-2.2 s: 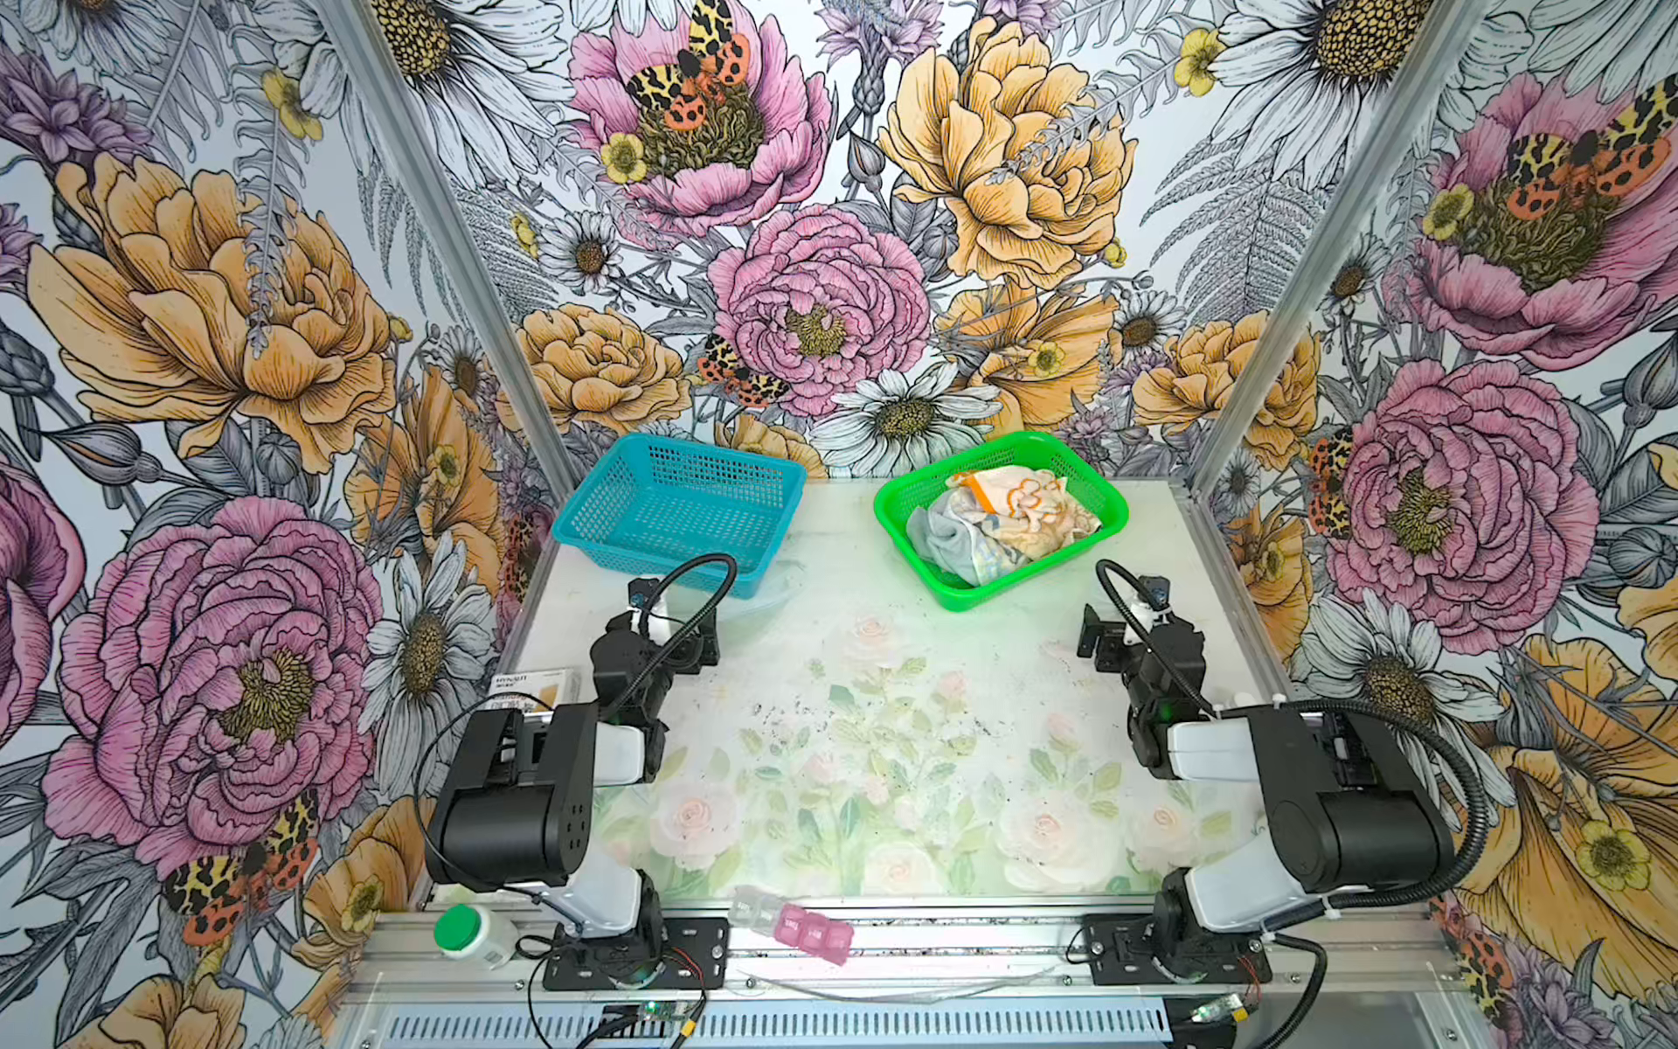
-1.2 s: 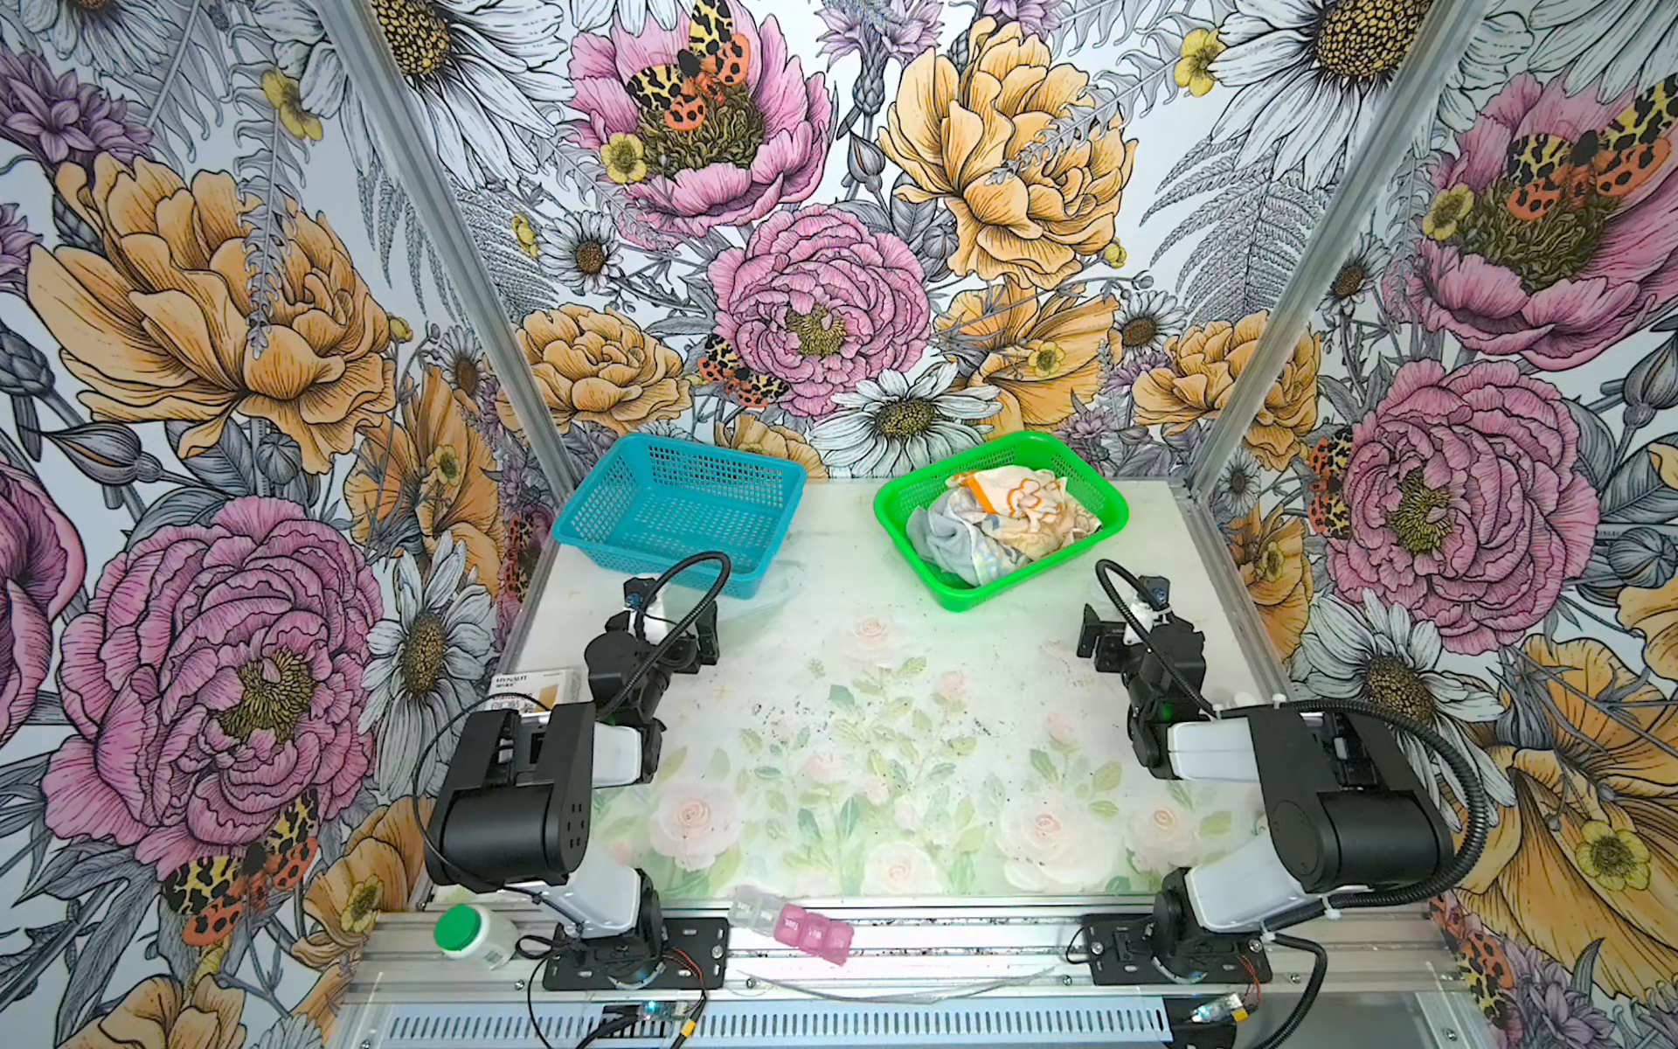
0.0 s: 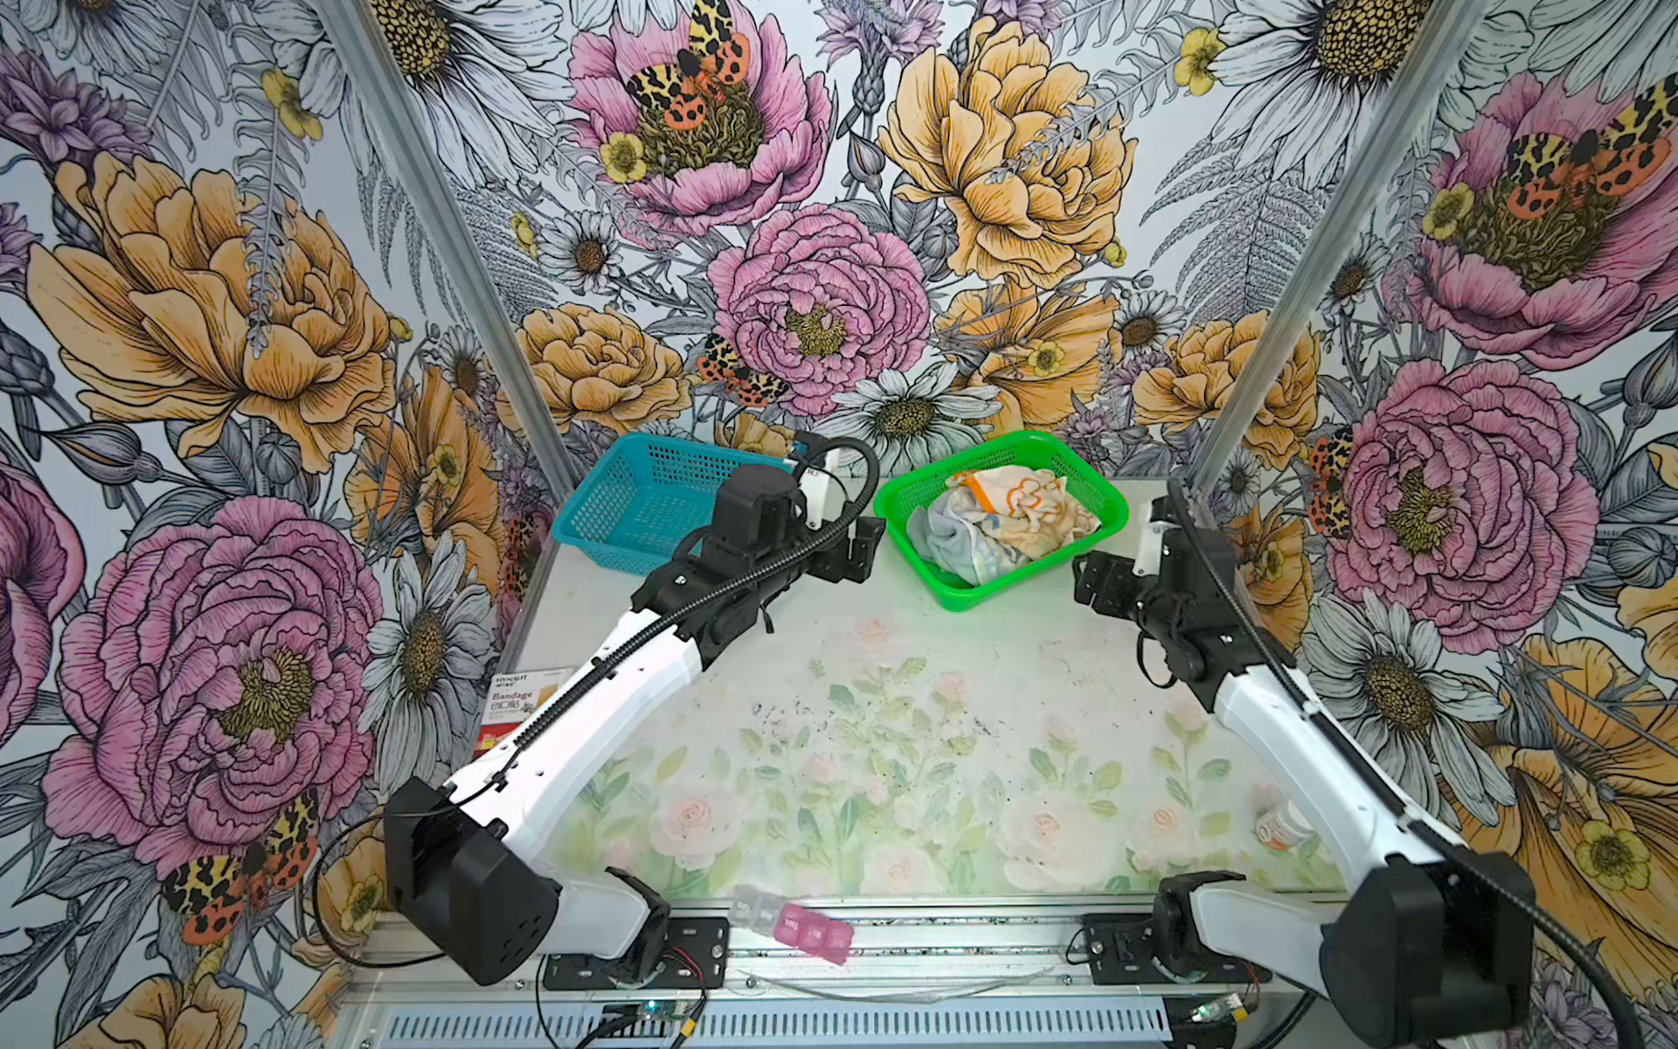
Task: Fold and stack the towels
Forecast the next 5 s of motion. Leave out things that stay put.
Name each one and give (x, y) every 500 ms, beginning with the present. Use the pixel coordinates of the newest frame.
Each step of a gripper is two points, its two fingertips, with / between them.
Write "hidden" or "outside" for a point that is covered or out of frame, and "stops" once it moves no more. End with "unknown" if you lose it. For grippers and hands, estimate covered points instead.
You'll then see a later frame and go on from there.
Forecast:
orange and white lion towel: (1025, 509) (1025, 509) (1024, 509) (1027, 488) (1039, 526) (1059, 608) (1074, 637) (1060, 633) (1055, 637) (1048, 646) (1038, 637)
green plastic basket: (1002, 519) (1002, 519) (1002, 519) (1003, 519) (1009, 519) (1022, 522) (1040, 533) (1063, 543) (1102, 537) (1129, 532) (1135, 532)
pale towel with lettering: (991, 530) (991, 530) (991, 530) (992, 530) (1000, 527) (1014, 527) (1033, 539) (1059, 551) (1102, 544) (1128, 538) (1133, 538)
left gripper: (852, 514)/(881, 530) (880, 555)/(908, 573) (885, 557)/(907, 576) (891, 548)/(905, 568) (913, 545)/(925, 563) (927, 545)/(939, 561) (926, 545)/(937, 560) (946, 540)/(956, 555) (993, 532)/(1004, 547) (1009, 530)/(1021, 544) (959, 518)/(980, 533)
right gripper: (1072, 564)/(1101, 551) (1006, 507)/(1031, 488) (999, 498)/(1017, 480) (1026, 442)/(1034, 431) (1068, 440)/(1074, 433) (1093, 518)/(1099, 510) (1092, 561)/(1097, 553) (1086, 562)/(1092, 554) (1082, 566)/(1087, 558) (1077, 575)/(1082, 567) (1059, 559)/(1065, 551)

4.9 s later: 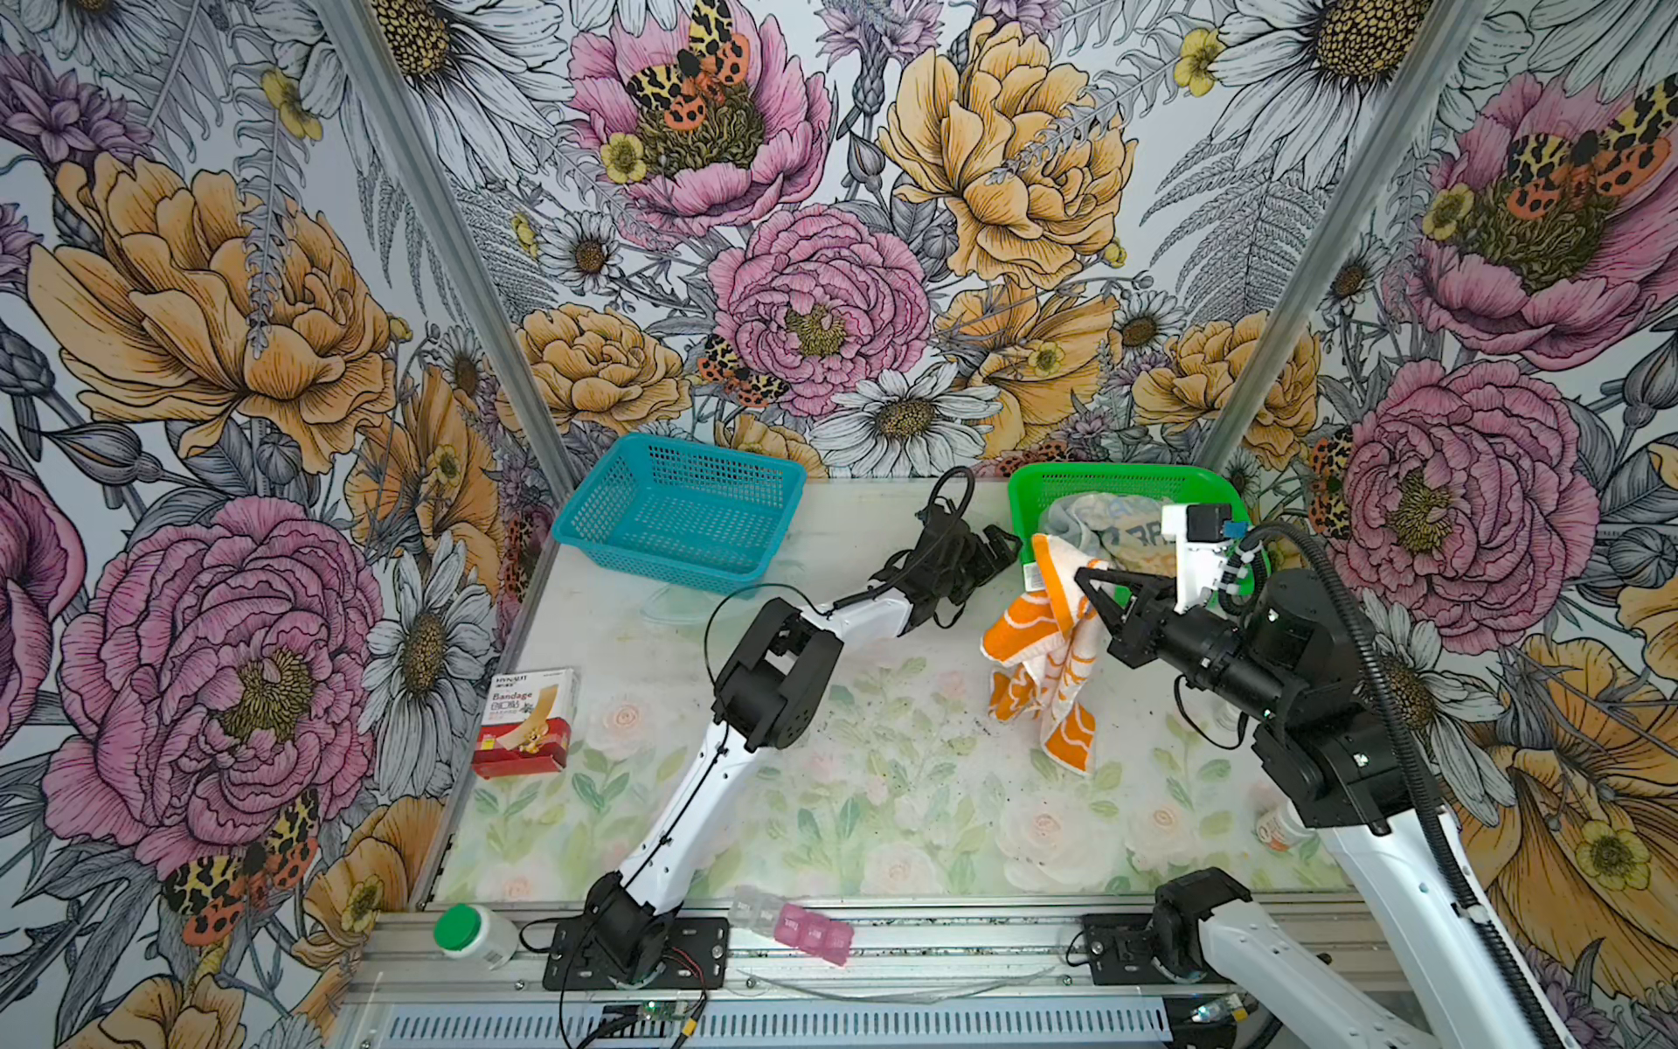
orange and white lion towel: (1046, 648) (1007, 595) (940, 626) (899, 645) stops
left gripper: (999, 530)/(1017, 548) (800, 469)/(831, 475) (793, 596)/(821, 606) (813, 693)/(834, 710) (873, 747)/(881, 774) (894, 755)/(897, 782) (907, 764)/(910, 788) (899, 763)/(901, 787) (885, 760)/(888, 784) stops
right gripper: (1075, 577)/(1080, 569) (996, 488)/(1002, 480) (970, 666)/(977, 657) (948, 763)/(956, 749) (933, 737)/(941, 713) (941, 742)/(941, 713) (961, 747)/(961, 720) (950, 750)/(948, 723) (931, 753)/(928, 725) (913, 755)/(908, 727) (910, 754)/(906, 736)

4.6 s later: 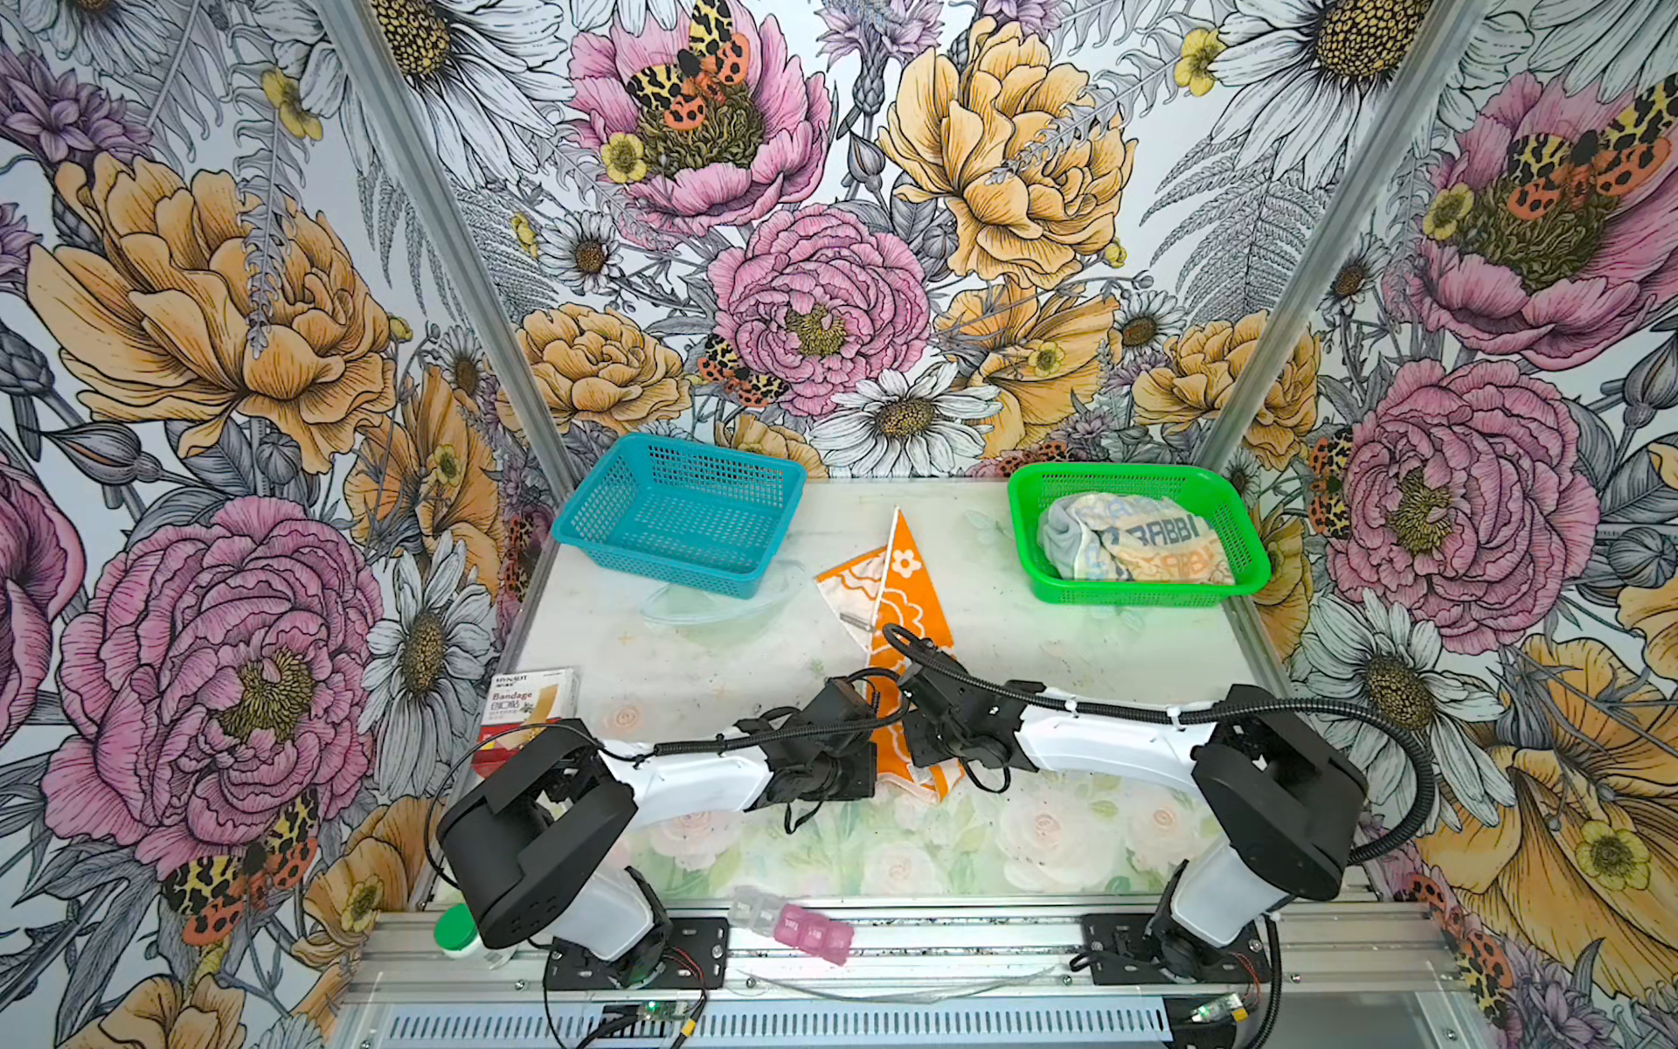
orange and white lion towel: (894, 648) (894, 648) (895, 649) (897, 650) (912, 648) (917, 665) (910, 689) (914, 696) (916, 702) (924, 714) (898, 707)
left gripper: (873, 761)/(876, 782) (873, 765)/(876, 780) (869, 759)/(872, 769) (860, 734)/(863, 745) (840, 591)/(842, 598) (817, 536)/(820, 544) (804, 596)/(807, 604) (802, 611)/(804, 618) (811, 610)/(813, 618) (826, 602)/(828, 610) (811, 569)/(814, 577)
right gripper: (910, 755)/(905, 729) (910, 754)/(906, 737) (923, 742)/(921, 732) (957, 716)/(957, 705) (1009, 616)/(1012, 608) (1062, 554)/(1067, 546) (1067, 601)/(1072, 593) (1067, 609)/(1072, 602) (1076, 608)/(1081, 601) (1077, 602)/(1082, 594) (1012, 585)/(1017, 577)

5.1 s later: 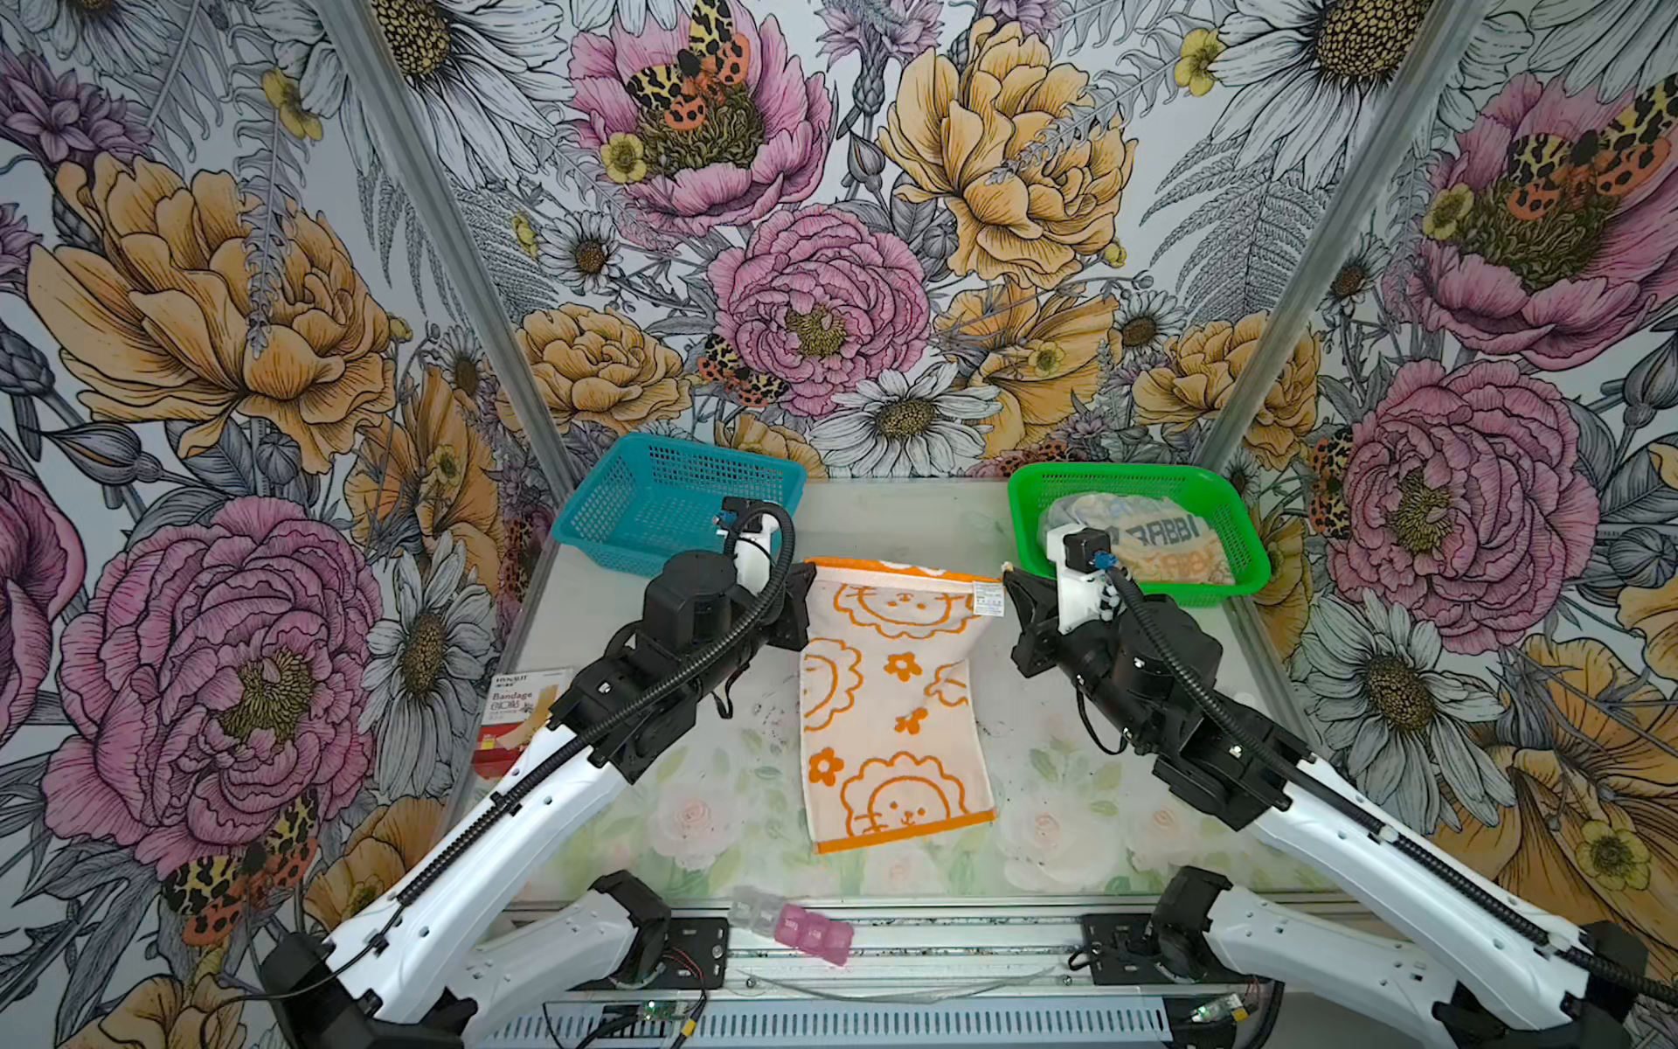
orange and white lion towel: (894, 703) (899, 684) (897, 676) (895, 668) (894, 666) (894, 666) (894, 666) (894, 666) (897, 672) stops
left gripper: (810, 564)/(813, 572) (829, 538)/(831, 545) (826, 533)/(838, 541) (824, 528)/(845, 536) (818, 601)/(838, 615) (812, 692)/(827, 715) (810, 768)/(819, 795) (817, 779)/(821, 796) (820, 790)/(822, 801) (815, 801)/(818, 812) (811, 808)/(814, 819)
right gripper: (1004, 577)/(1009, 569) (981, 559)/(986, 551) (966, 553)/(985, 544) (952, 547)/(983, 536) (953, 626)/(981, 610) (958, 727)/(978, 704) (960, 805)/(973, 777) (965, 800)/(972, 783) (977, 809)/(980, 799) (977, 820)/(979, 809) (975, 826)/(978, 816)

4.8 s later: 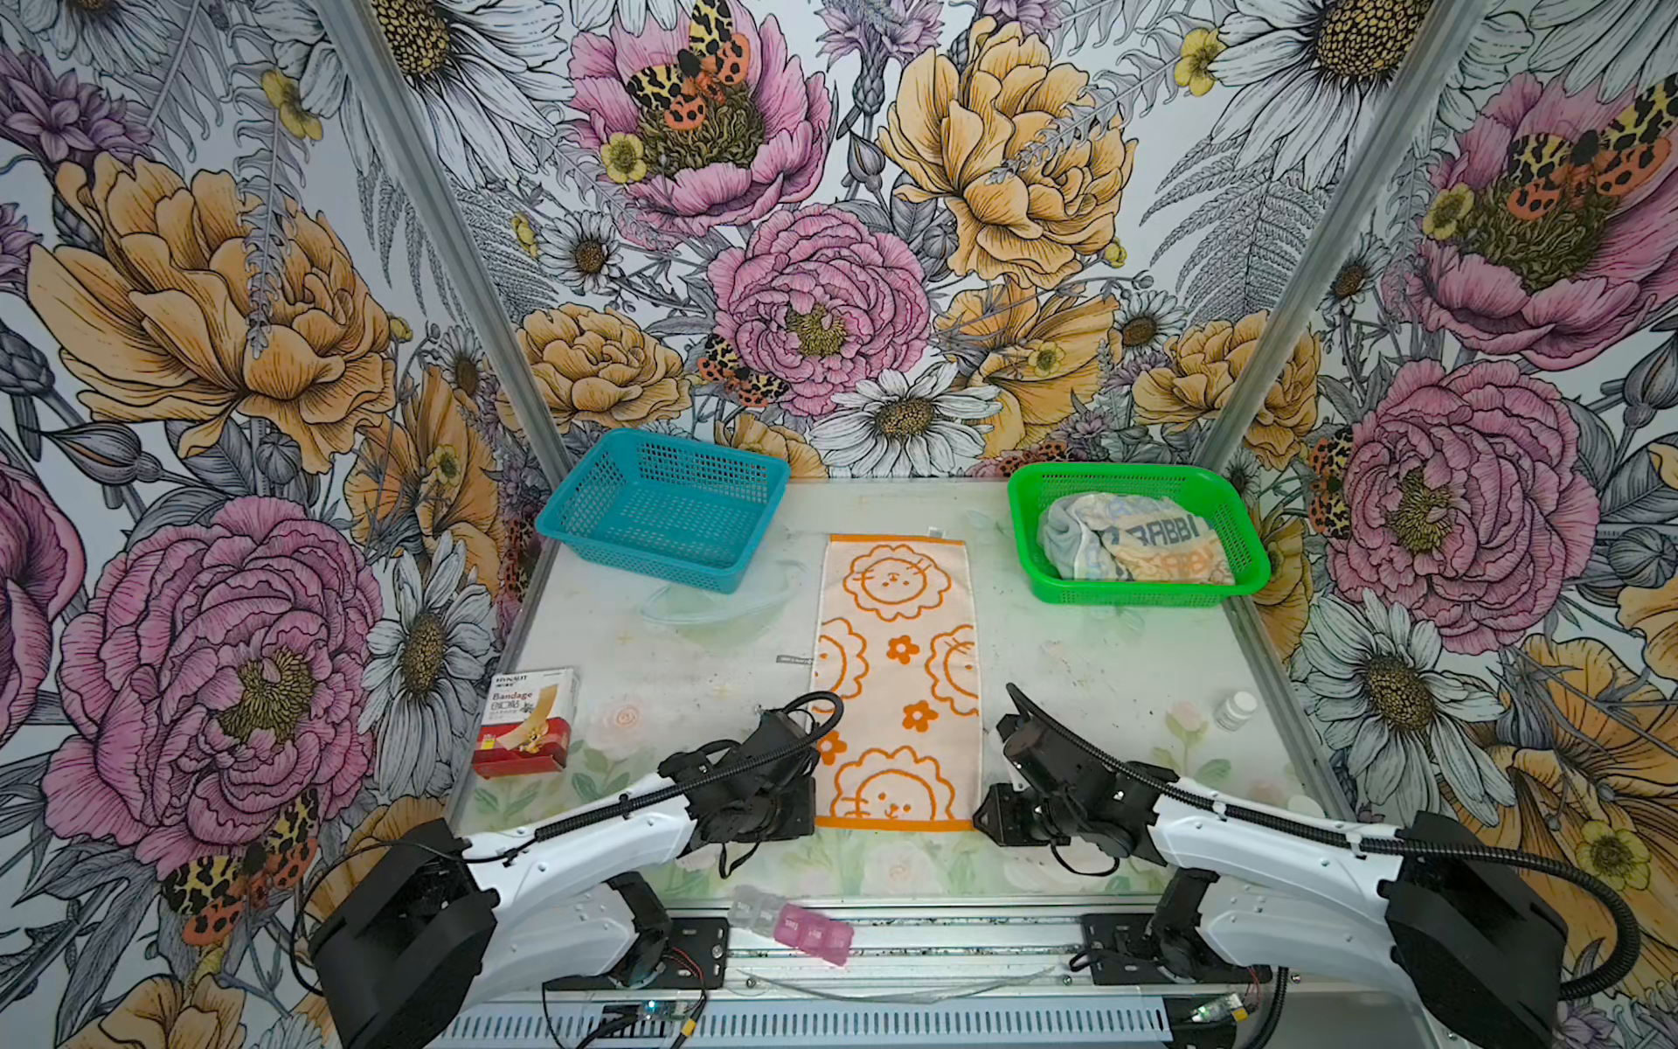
orange and white lion towel: (897, 682) (899, 689) (900, 697) (903, 698) (906, 673) (904, 652) (899, 640) (898, 640) (897, 640) (895, 643) (891, 657)
left gripper: (810, 808)/(813, 818) (812, 810)/(815, 819) (814, 811)/(817, 820) (817, 794)/(820, 802) (827, 698)/(829, 706) (834, 623)/(837, 630) (839, 578)/(842, 586) (840, 598)/(847, 610) (841, 622)/(854, 641) (840, 661)/(852, 679) (839, 707)/(847, 722)
right gripper: (973, 823)/(975, 813) (978, 830)/(981, 820) (984, 837)/(987, 828) (990, 822)/(992, 814) (996, 721)/(999, 713) (988, 642)/(991, 635) (971, 595)/(973, 587) (955, 622)/(960, 609) (938, 659)/(947, 639) (936, 686)/(945, 667) (946, 711)/(953, 698)

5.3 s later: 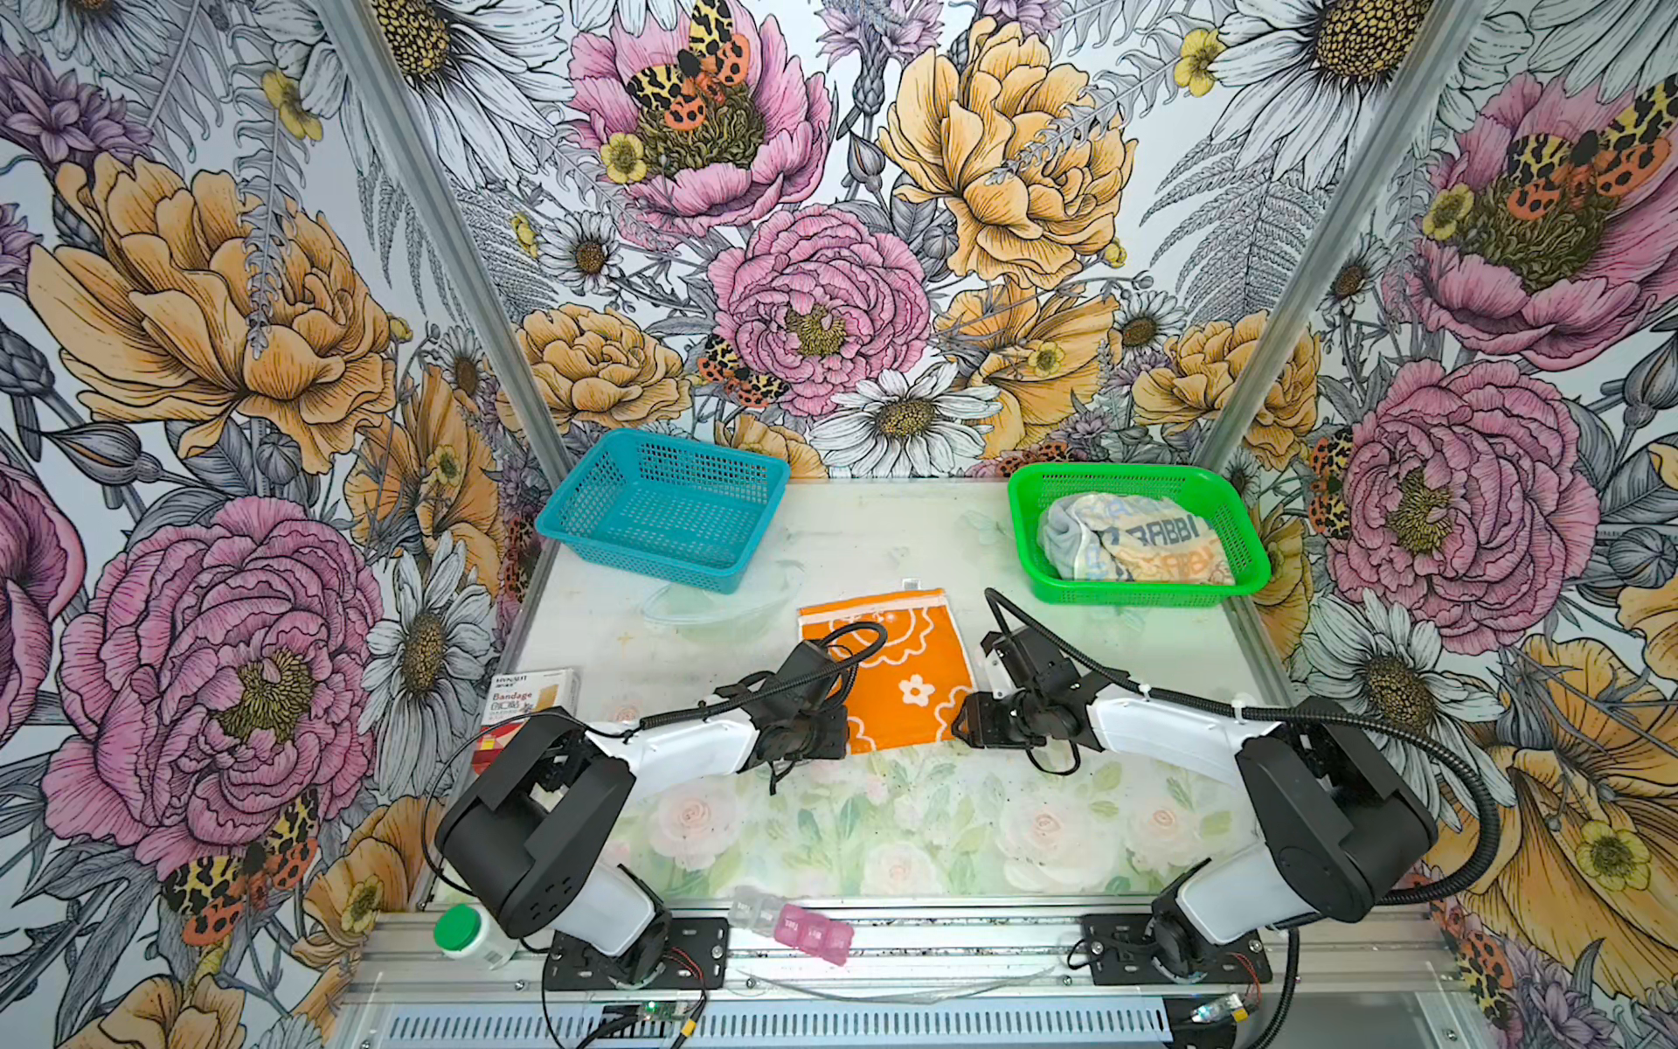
left gripper: (839, 732)/(847, 747) (810, 737)/(823, 761) (790, 666)/(803, 687) (784, 634)/(796, 655) (787, 632)/(798, 653) (787, 632)/(800, 653) (789, 635)/(800, 656) stops
right gripper: (954, 732)/(960, 719) (962, 758)/(975, 732) (938, 666)/(947, 640) (923, 623)/(930, 598) stops

